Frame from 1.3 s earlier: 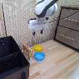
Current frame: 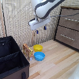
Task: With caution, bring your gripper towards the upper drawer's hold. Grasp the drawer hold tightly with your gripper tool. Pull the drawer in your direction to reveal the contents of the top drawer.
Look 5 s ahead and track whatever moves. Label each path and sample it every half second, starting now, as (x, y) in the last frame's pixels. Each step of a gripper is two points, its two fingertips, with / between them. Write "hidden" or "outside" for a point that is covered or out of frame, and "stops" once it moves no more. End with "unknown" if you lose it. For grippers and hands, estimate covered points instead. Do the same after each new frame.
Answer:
gripper: (45, 29)/(38, 33) (46, 29)/(40, 34) (47, 30)/(42, 35) (46, 27)/(42, 33) (47, 22)/(43, 28) (53, 19)/(49, 26) (60, 17)/(56, 24) (65, 16)/(62, 23) (67, 16)/(64, 23) (72, 15)/(69, 22) (76, 16)/(73, 23)

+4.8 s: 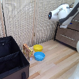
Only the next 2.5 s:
brown fabric drawer: (71, 20) (71, 20) (71, 20) (69, 21) (67, 23) (65, 24)
gripper: (75, 15)/(72, 23) (77, 18)/(75, 23) (76, 20)/(76, 21) (71, 22)/(71, 23) (65, 23)/(65, 25) (62, 24)/(61, 26)

